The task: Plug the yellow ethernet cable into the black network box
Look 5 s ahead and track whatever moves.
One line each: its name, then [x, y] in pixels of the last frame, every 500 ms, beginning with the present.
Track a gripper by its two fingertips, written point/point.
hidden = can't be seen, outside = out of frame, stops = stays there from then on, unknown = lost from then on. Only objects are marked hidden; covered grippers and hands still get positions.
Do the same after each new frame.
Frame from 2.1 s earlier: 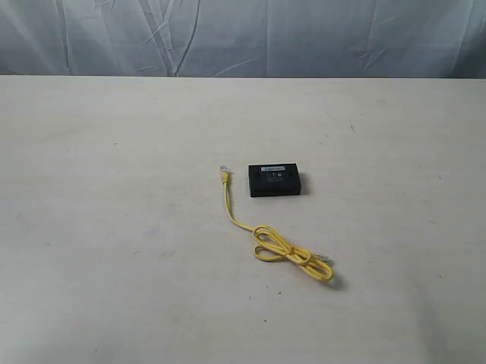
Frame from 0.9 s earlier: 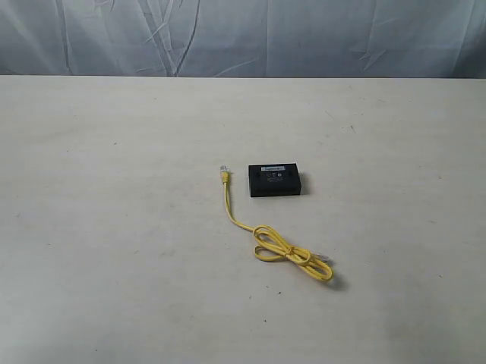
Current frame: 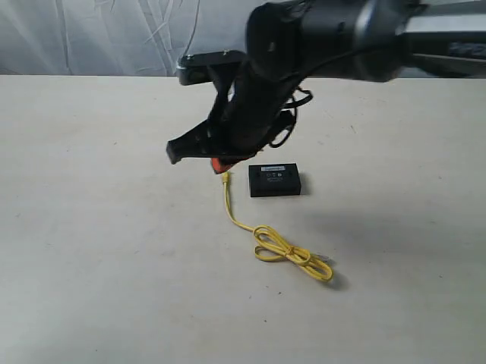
yellow ethernet cable: [281, 244] [281, 244] [302, 239] [326, 234] [348, 222] [369, 205] [347, 192] [335, 207] [339, 231] [343, 254] [345, 258]
black network box: [274, 180] [274, 180] [274, 180] [274, 180] [274, 180] [274, 180] [252, 192] [236, 202] [233, 204] [230, 205] [229, 206]
robot's left gripper: outside outside outside outside outside outside outside outside [98, 103]/[98, 103] [208, 149]/[208, 149] [221, 181]/[222, 181]
robot's right gripper: [215, 168]/[215, 168] [205, 190]/[225, 185] [219, 197]/[221, 196] [255, 208]/[257, 207] [283, 180]/[285, 180] [304, 164]/[305, 163] [270, 177]/[272, 177] [249, 173]/[251, 173] [288, 200]/[290, 199] [256, 243]/[258, 242] [254, 247]/[256, 246]

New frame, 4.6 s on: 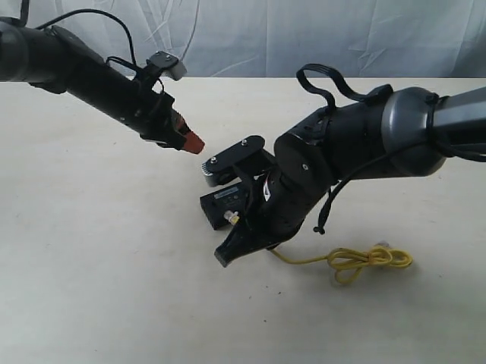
robot's left gripper: [210, 154]/[210, 154] [224, 181]/[224, 181] [227, 194]/[227, 194] [227, 194]/[227, 194] [227, 194]/[227, 194] [223, 200]/[223, 200] [223, 200]/[223, 200] [221, 201]/[221, 201] [151, 157]/[151, 157] outside outside
robot's right gripper: [253, 244]/[255, 243] [256, 249]/[258, 248] [258, 246]/[260, 244] [255, 251]/[256, 249] [251, 248]/[252, 247] [251, 248]/[252, 247] [253, 244]/[254, 243] [246, 244]/[259, 235] [294, 195]/[297, 194] [422, 122]/[422, 122] [465, 150]/[465, 150]

